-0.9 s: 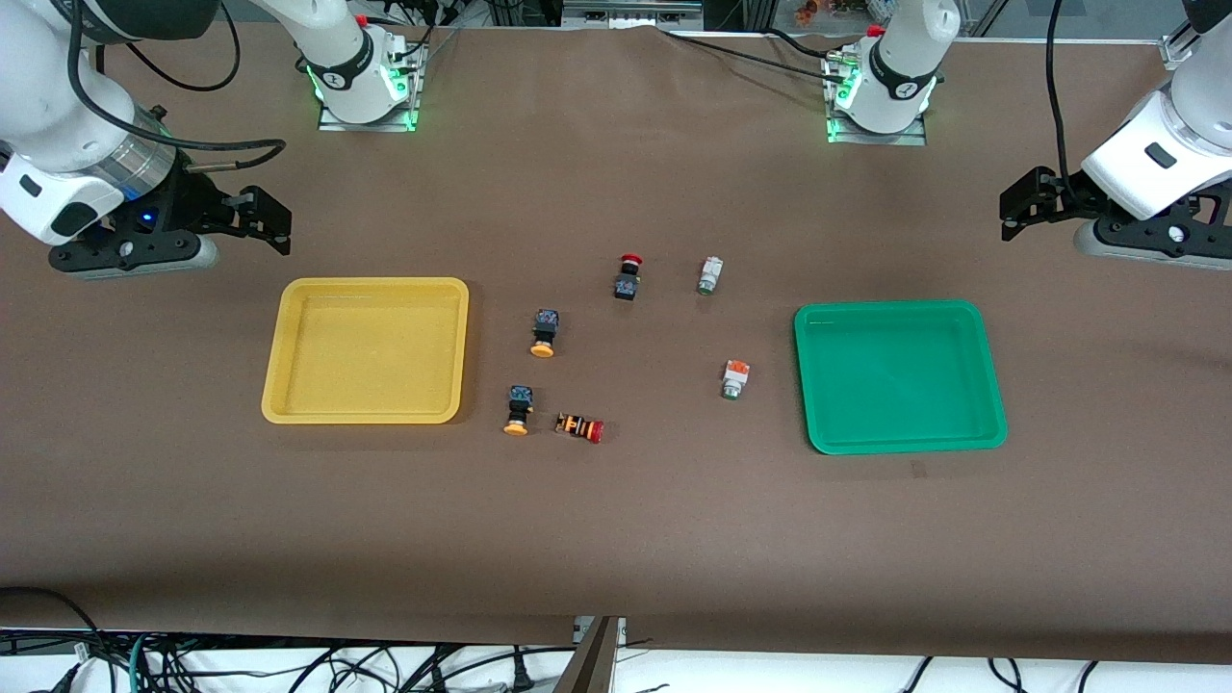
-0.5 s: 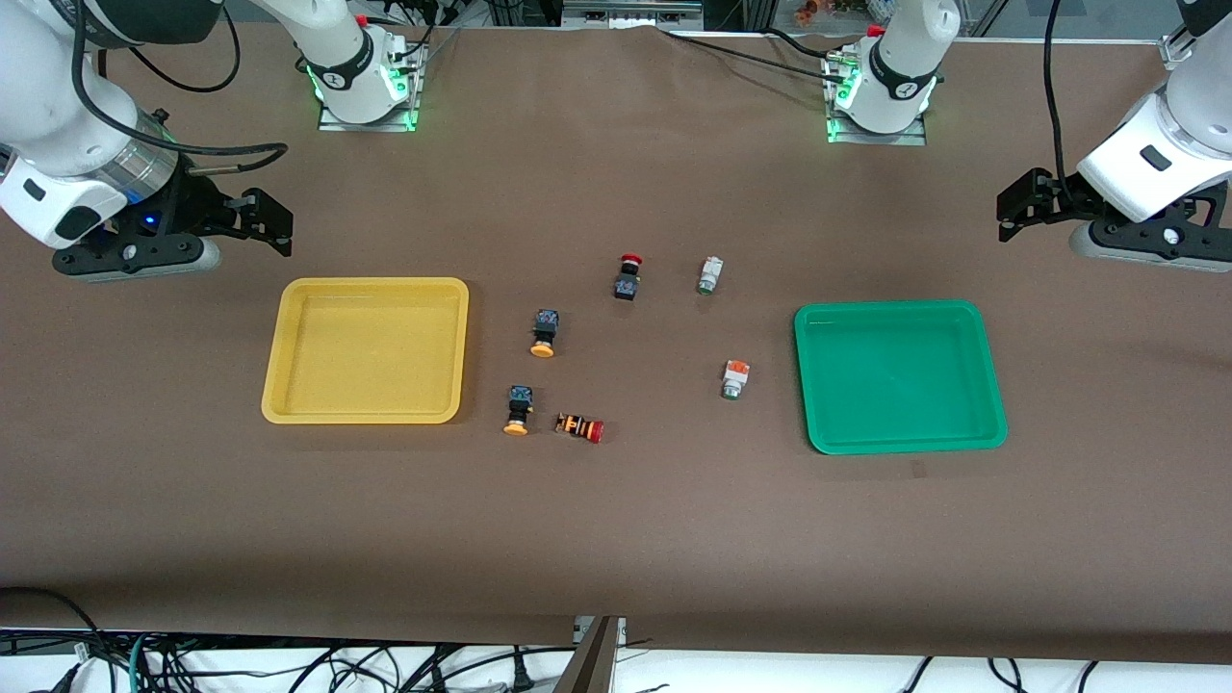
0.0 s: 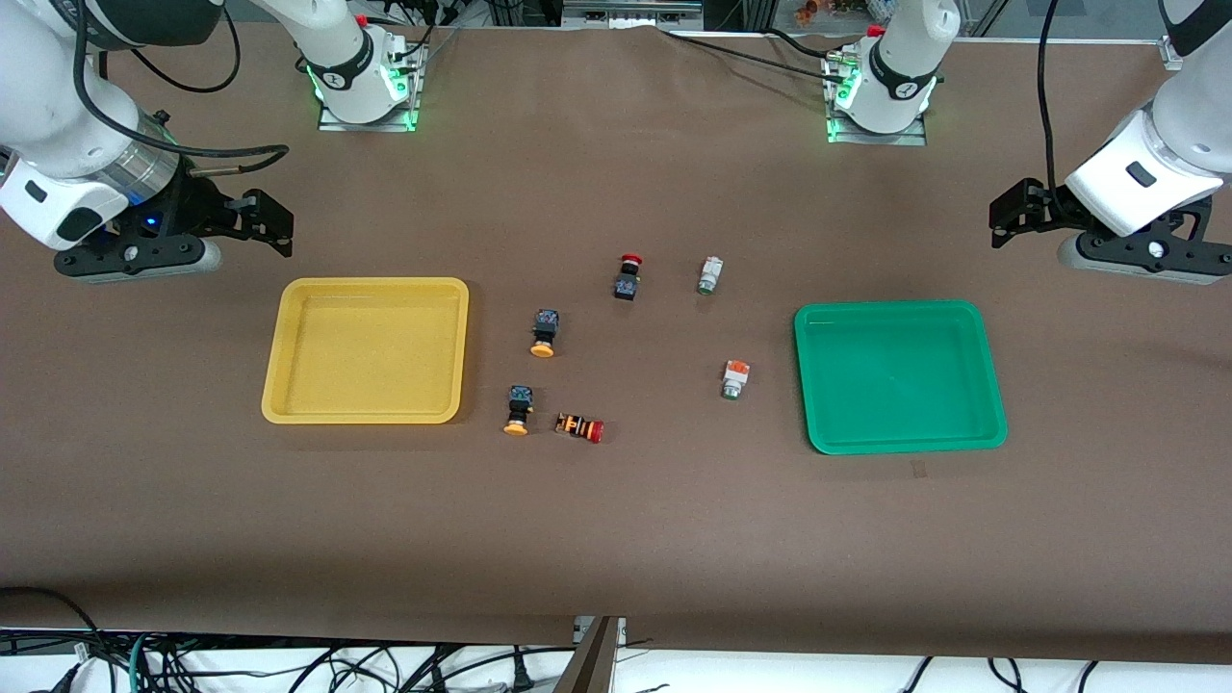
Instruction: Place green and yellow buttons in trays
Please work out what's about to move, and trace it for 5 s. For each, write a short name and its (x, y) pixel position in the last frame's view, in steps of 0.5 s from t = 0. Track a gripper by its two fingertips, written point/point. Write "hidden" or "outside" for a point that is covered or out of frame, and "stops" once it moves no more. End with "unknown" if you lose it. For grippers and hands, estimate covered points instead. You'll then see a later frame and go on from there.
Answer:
white button with orange end: (735, 379) (735, 379) (735, 379) hidden hidden hidden hidden hidden hidden (864, 383) (864, 383)
black button with yellow cap: (518, 410) (518, 410) (518, 410) (518, 410) (518, 410) (518, 410) (518, 410) (518, 410) (518, 410) (509, 409) (485, 406)
robot's left gripper: (997, 240)/(1078, 251) (951, 264)/(1025, 278) (805, 345)/(864, 365) (722, 375)/(773, 394) (712, 365)/(759, 383) (723, 371)/(743, 378) (806, 376)/(830, 385) (849, 372)/(873, 385) (781, 332)/(830, 359) (712, 280)/(758, 299) (686, 261)/(730, 278)
robot's right gripper: (210, 260)/(286, 252) (210, 260)/(286, 252) (210, 261)/(286, 252) (210, 261)/(285, 253) (210, 261)/(286, 253) (218, 270)/(293, 261) (296, 326)/(364, 314) (452, 391)/(507, 390) (493, 410)/(543, 412) (505, 409)/(529, 410) (452, 396)/(477, 396)

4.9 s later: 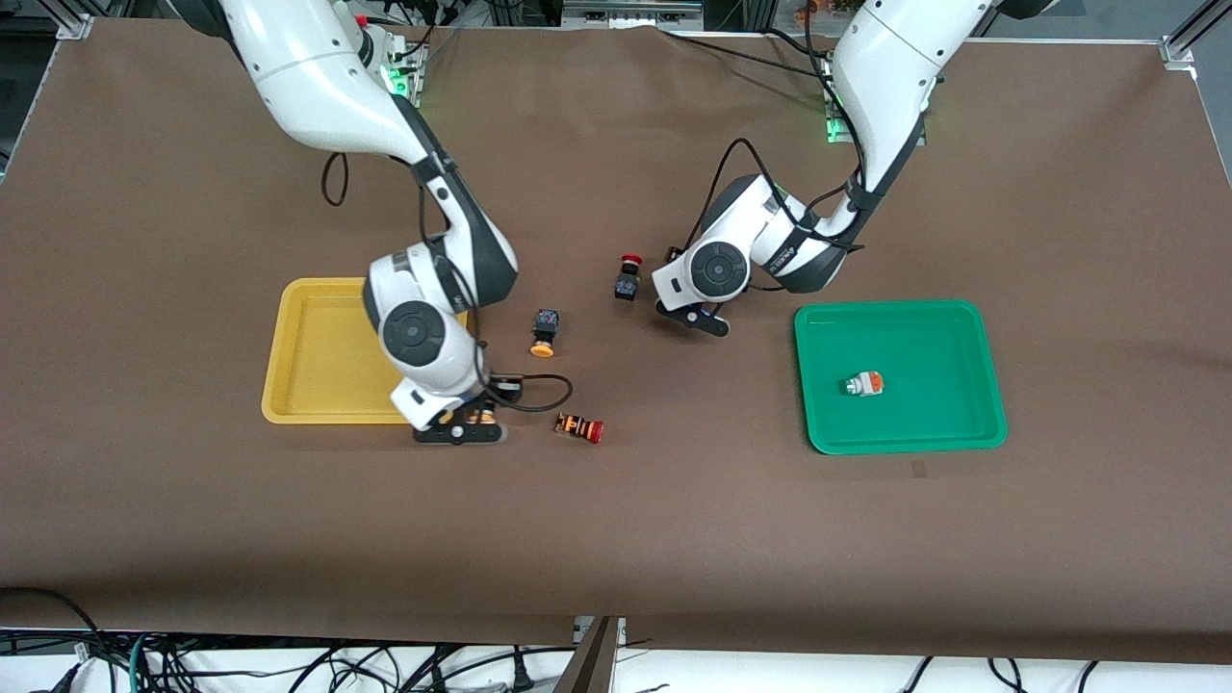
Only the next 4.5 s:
black button with yellow cap: (485, 406) hidden (385, 352) (385, 352) (385, 352) (385, 352) (385, 352) hidden hidden (385, 352)
black button with yellow cap: (545, 333) (545, 333) (545, 333) (545, 333) (545, 333) (539, 335) (500, 346) (447, 346) (435, 346) (435, 346)
robot's left gripper: (684, 261)/(728, 278) (700, 265)/(725, 275) (746, 281)/(764, 288) (871, 356)/(891, 365) (918, 384)/(940, 398) (911, 378)/(967, 407) (974, 326)/(1051, 355) (1020, 255)/(1098, 255) (1042, 239)/(1119, 238) (1036, 238)/(1113, 238)
robot's right gripper: (476, 400)/(501, 400) (381, 367)/(406, 366) (365, 350)/(412, 349) (458, 339)/(509, 346) (529, 329)/(575, 338) (539, 335)/(564, 341) (484, 343)/(506, 346) (420, 345)/(443, 346) (400, 346)/(453, 347) (365, 309)/(428, 309)

